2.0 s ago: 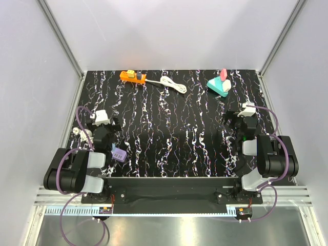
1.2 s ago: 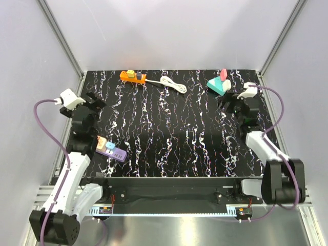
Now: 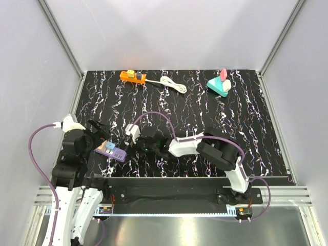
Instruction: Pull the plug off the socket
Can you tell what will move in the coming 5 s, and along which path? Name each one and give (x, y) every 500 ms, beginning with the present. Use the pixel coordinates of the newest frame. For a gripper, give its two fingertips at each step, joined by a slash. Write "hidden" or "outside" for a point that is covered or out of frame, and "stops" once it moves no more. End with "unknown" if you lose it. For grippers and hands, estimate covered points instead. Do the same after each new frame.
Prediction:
purple power strip: (112, 152) (112, 152) (111, 153) (112, 153) (124, 152) (137, 153) (141, 154) stops
small blue plug: (110, 146) (110, 146) (110, 147) (112, 147) hidden (144, 148) (143, 148) (143, 148) (143, 149) (144, 149) hidden
peach cube plug: (100, 144) (100, 144) (100, 144) (102, 144) (116, 144) (130, 143) (133, 144) stops
robot's left gripper: (94, 137)/(108, 126) (94, 139)/(109, 129) (95, 138)/(109, 127) (97, 140)/(112, 129) (103, 140)/(115, 130) (107, 143)/(117, 131) (110, 141)/(118, 130) (116, 139)/(122, 133) (131, 138)/(131, 138) stops
robot's right gripper: (126, 157)/(133, 144) (117, 158)/(123, 145) (112, 164)/(117, 151) (115, 160)/(120, 151) (134, 159)/(139, 151) (147, 162)/(152, 154) (148, 163)/(154, 153) (146, 159)/(158, 149) (145, 155)/(158, 145) (140, 154)/(150, 145) (141, 151)/(147, 146)

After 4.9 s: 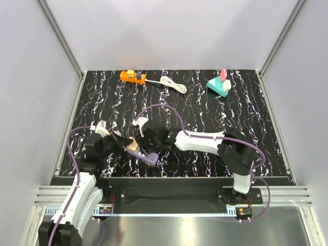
robot's left gripper: (132, 140)/(132, 140) (129, 137)/(129, 137) (128, 137)/(128, 137) (128, 141)/(132, 139) (128, 141)/(130, 140) (130, 141)/(131, 140) (134, 141)/(134, 141) (133, 141)/(133, 141) (133, 140)/(133, 140) (127, 144)/(133, 141) (128, 149)/(132, 146)

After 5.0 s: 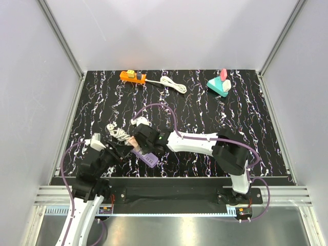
robot's left gripper: (129, 150)/(133, 147) (134, 154)/(139, 149) (137, 152)/(142, 148) (139, 151)/(143, 146) (139, 153)/(144, 148) (141, 152)/(146, 147) (140, 150)/(146, 146) (142, 154)/(146, 149) (142, 155)/(146, 151) (140, 154)/(145, 150) (131, 142)/(141, 139)
robot's right gripper: (142, 149)/(148, 146) (145, 143)/(151, 141) (145, 143)/(151, 141) (145, 144)/(150, 141) (143, 142)/(149, 140) (143, 141)/(148, 140) (161, 130)/(167, 129) (233, 127)/(238, 130) (237, 133)/(242, 136) (228, 126)/(242, 136) (178, 134)/(192, 134)

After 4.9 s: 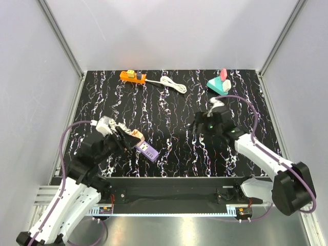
purple power strip: (146, 150) (145, 149) (147, 150) (147, 149) (147, 149) (146, 149) (146, 149) (146, 149) (145, 149) (138, 149) (134, 151)
robot's left gripper: (131, 143)/(140, 139) (128, 143)/(139, 141) (127, 145)/(141, 145) (129, 140)/(143, 142) (132, 137)/(144, 139) (130, 133)/(145, 135) (133, 132)/(145, 133) (133, 132)/(145, 134) (132, 135)/(145, 136) (125, 135)/(138, 135) (121, 137)/(134, 137)
robot's right gripper: (189, 128)/(204, 130) (153, 158)/(166, 151) (145, 157)/(157, 148) (144, 152)/(157, 144) (147, 151)/(155, 145) (146, 151)/(154, 146) (146, 152)/(153, 147) (146, 152)/(153, 147) (145, 152)/(153, 147) (139, 152)/(146, 147) (135, 154)/(143, 149)

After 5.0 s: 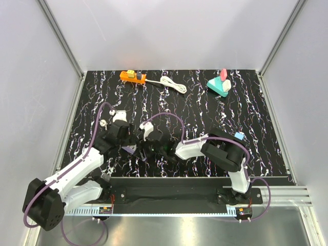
purple power strip: (134, 151) (140, 152) (148, 149) (153, 141) (155, 140) (156, 138) (156, 137) stops
peach cube plug: hidden hidden hidden hidden hidden hidden hidden hidden hidden (102, 141) (96, 147)
robot's left gripper: (121, 138)/(134, 137) (126, 139)/(138, 138) (134, 139)/(145, 137) (137, 140)/(148, 139) (138, 139)/(149, 137) (139, 136)/(150, 135) (140, 135)/(151, 134) (140, 134)/(151, 133) (144, 125)/(155, 124) (105, 132)/(114, 125) (89, 154)/(96, 144)
robot's right gripper: (135, 154)/(143, 149) (140, 155)/(149, 149) (150, 155)/(163, 147) (156, 150)/(161, 147) (155, 146)/(155, 146) (151, 140)/(151, 140) (153, 138)/(153, 138) (153, 136)/(153, 136) (153, 131)/(153, 131) stops

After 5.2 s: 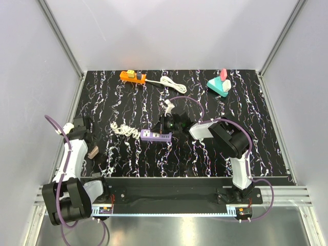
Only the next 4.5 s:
peach cube plug: (92, 151) (94, 150) (100, 150) stops
orange power strip with plugs and white cord: (133, 77) (133, 77) (133, 77) (133, 77) (133, 77) (133, 77) (133, 77) (133, 77) (133, 77) (142, 82)
robot's left gripper: (87, 155)/(94, 145) (84, 157)/(94, 142) (77, 146)/(88, 129) (105, 129)/(120, 117) (134, 114)/(148, 108) (137, 85)/(151, 80) (130, 91)/(142, 87) (127, 91)/(138, 86) (126, 90)/(137, 85) (124, 91)/(135, 86)
robot's right gripper: (152, 131)/(152, 131) (152, 131)/(152, 131) (151, 136)/(151, 136) (158, 132)/(164, 131) (176, 136)/(190, 135) (167, 96)/(182, 99) (187, 76)/(200, 77) (179, 87)/(190, 88) (180, 89)/(181, 89) (187, 105)/(187, 105)

